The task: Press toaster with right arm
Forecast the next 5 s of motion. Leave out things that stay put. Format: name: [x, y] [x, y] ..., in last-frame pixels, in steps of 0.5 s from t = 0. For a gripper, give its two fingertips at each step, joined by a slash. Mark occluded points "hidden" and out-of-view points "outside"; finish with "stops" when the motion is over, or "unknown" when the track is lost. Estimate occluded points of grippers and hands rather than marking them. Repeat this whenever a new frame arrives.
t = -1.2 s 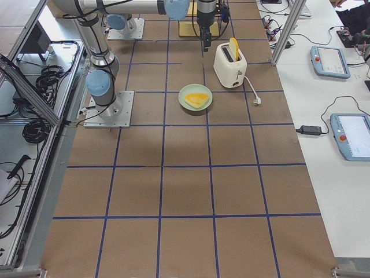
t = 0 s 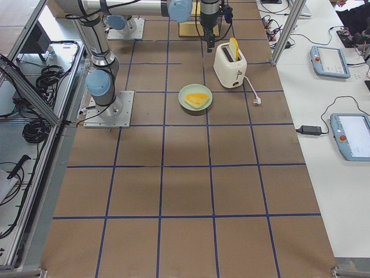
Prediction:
robot gripper: [209, 53]/[210, 50] [220, 60]/[221, 58] [231, 67]/[232, 65] [240, 74]/[241, 71] [240, 76]/[242, 74] [241, 78]/[242, 75] [242, 80]/[243, 77] [242, 82]/[243, 79] [242, 83]/[243, 81] stops

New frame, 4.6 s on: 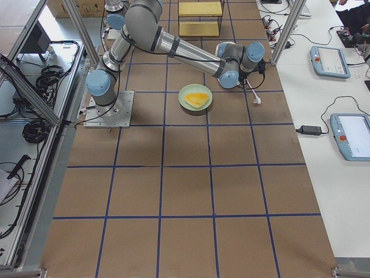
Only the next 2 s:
robot gripper: [241, 85]/[242, 83] [241, 86]/[242, 83] [244, 75]/[246, 73] [242, 65]/[243, 62] [240, 58]/[240, 56]

